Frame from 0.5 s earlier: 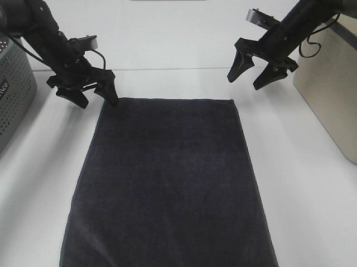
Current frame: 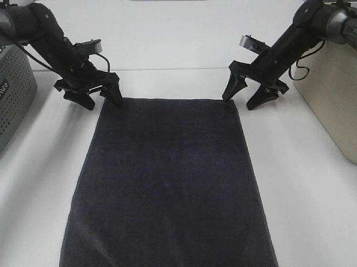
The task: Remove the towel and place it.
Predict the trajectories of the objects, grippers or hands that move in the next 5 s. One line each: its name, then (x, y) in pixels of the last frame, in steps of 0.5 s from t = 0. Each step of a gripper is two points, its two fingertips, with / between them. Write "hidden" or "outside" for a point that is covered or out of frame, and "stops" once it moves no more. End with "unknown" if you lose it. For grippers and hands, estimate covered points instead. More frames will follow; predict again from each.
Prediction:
dark navy towel: (169, 189) (169, 189) (169, 189) (169, 189) (169, 184) (170, 175) stops
left gripper: (91, 109)/(121, 107) (98, 110)/(124, 107) (104, 111)/(126, 108) (118, 114)/(123, 114) (120, 97)/(123, 96) (123, 71)/(126, 69) (124, 64)/(129, 61) (125, 71)/(129, 69) (124, 73)/(129, 71) (124, 74)/(129, 72) (123, 77)/(129, 75)
right gripper: (224, 100)/(249, 109) (221, 101)/(243, 110) (217, 102)/(237, 110) (221, 111)/(225, 113) (223, 96)/(226, 98) (227, 73)/(229, 75) (227, 68)/(230, 70) (226, 71)/(229, 73) (225, 73)/(227, 74) stops

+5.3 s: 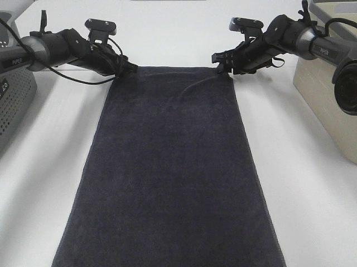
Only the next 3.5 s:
left gripper: (124, 76)/(134, 72) (121, 63)/(132, 62) (53, 13)/(82, 16) outside outside outside outside outside
right gripper: (218, 72)/(234, 74) (216, 56)/(239, 58) (243, 8)/(273, 15) outside outside outside outside outside

